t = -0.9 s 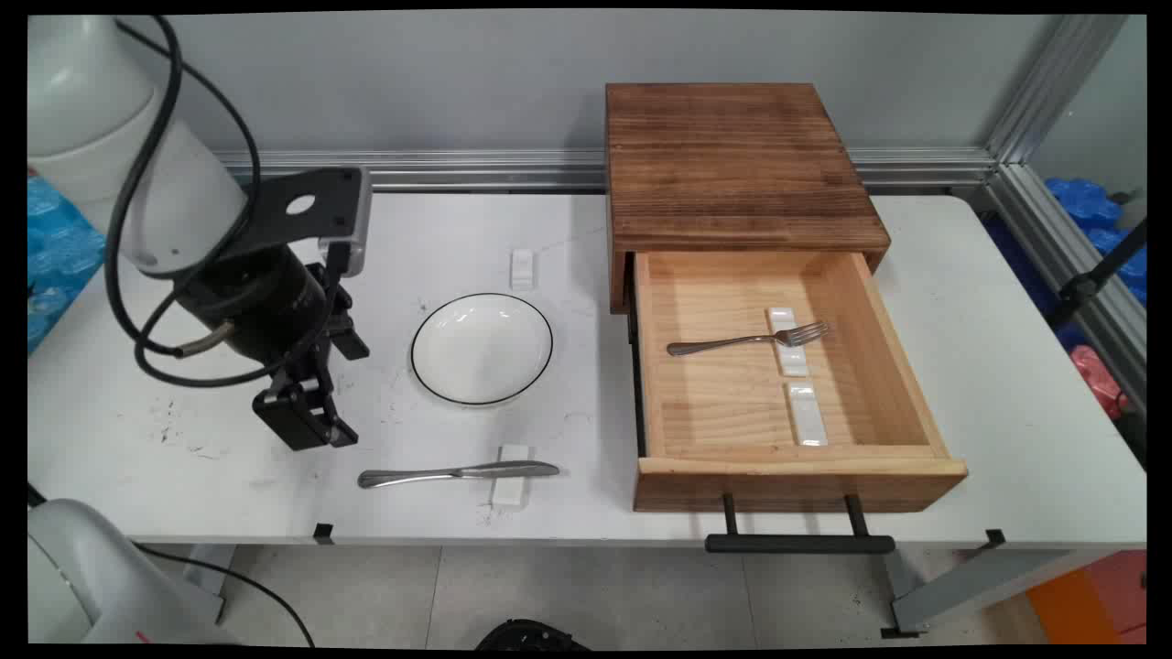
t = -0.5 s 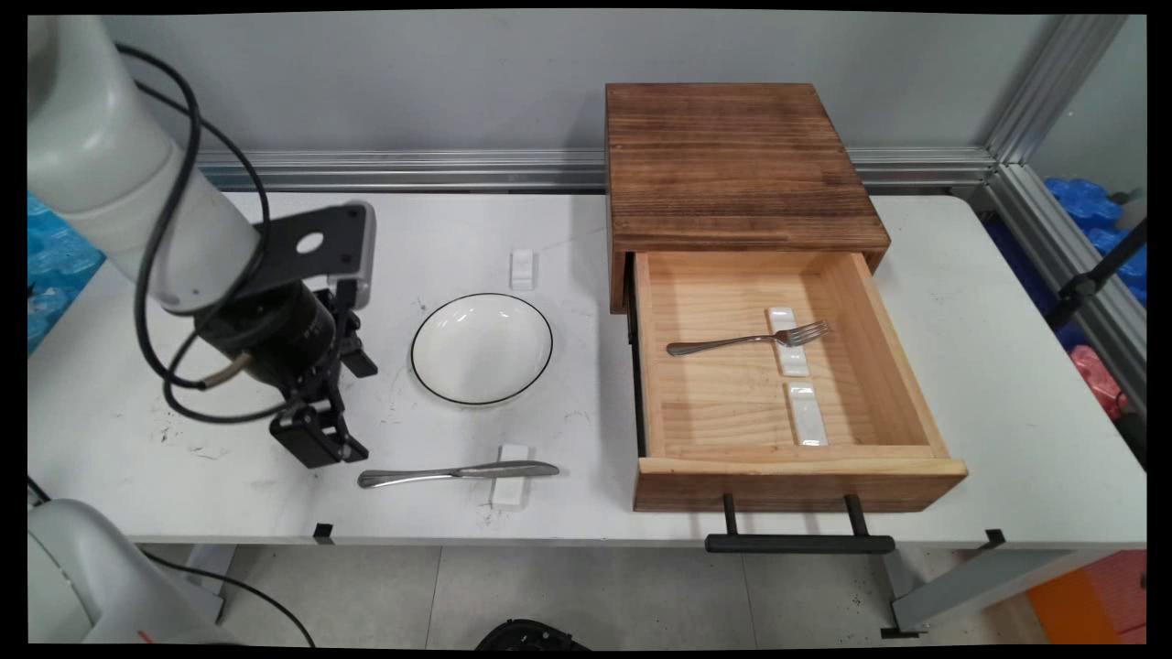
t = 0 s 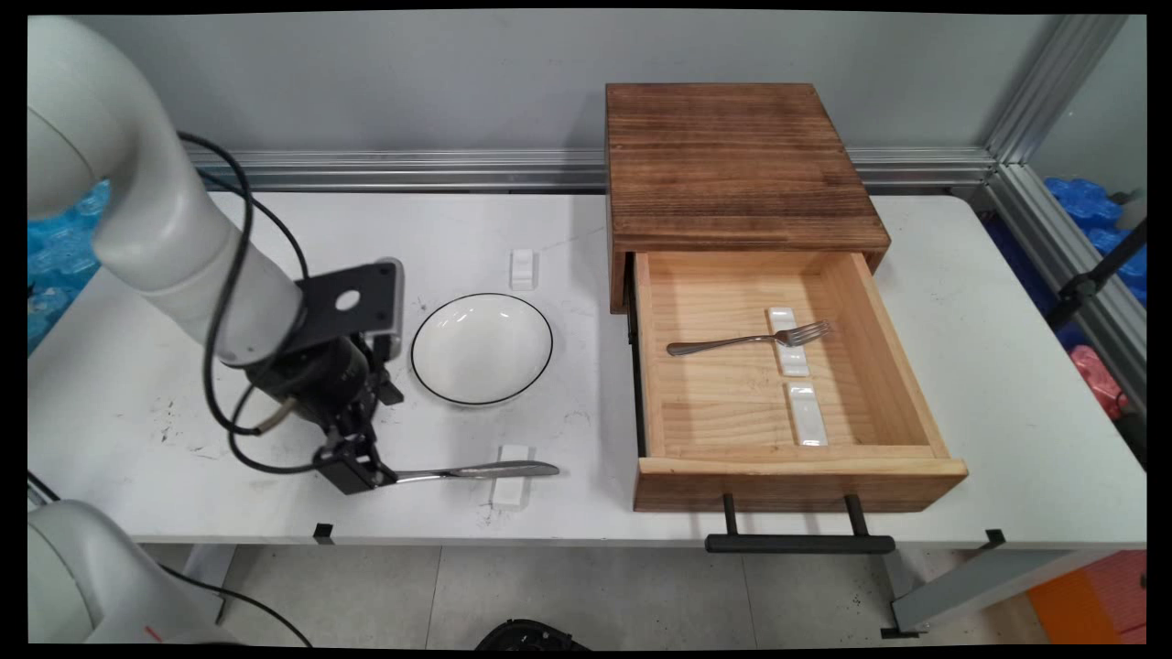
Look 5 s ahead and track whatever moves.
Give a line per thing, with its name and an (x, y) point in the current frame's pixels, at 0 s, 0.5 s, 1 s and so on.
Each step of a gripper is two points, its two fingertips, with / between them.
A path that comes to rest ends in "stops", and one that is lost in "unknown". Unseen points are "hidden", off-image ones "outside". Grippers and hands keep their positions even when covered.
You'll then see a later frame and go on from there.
silver table knife: (458, 472) (458, 472) (458, 472) (458, 472) (457, 465) (456, 457) (456, 431) (459, 396) (509, 344) (604, 305) (702, 307)
black robot gripper: (390, 478)/(399, 397) (416, 495)/(422, 416) (434, 503)/(438, 427) (446, 496)/(447, 442) (448, 482)/(447, 447) (447, 466)/(446, 449) (446, 438)/(444, 427) (448, 403)/(446, 392) (498, 355)/(494, 342) (591, 318)/(587, 304) (685, 320)/(681, 307)

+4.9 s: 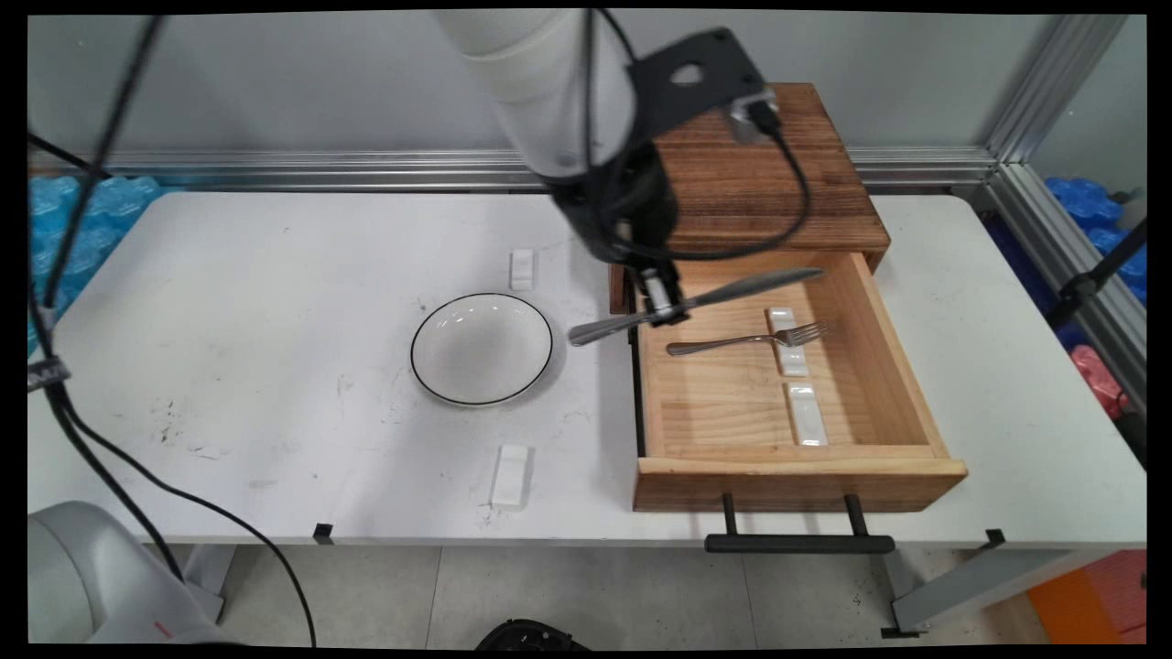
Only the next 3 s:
silver table knife: (694, 302) (758, 338) (767, 361) (773, 384) (778, 406) (773, 414) (767, 421)
black robot gripper: (676, 315)/(672, 302) (744, 351)/(742, 336) (760, 373)/(758, 359) (771, 394)/(769, 381) (782, 416)/(780, 403) (782, 424)/(780, 410) (782, 432)/(780, 417)

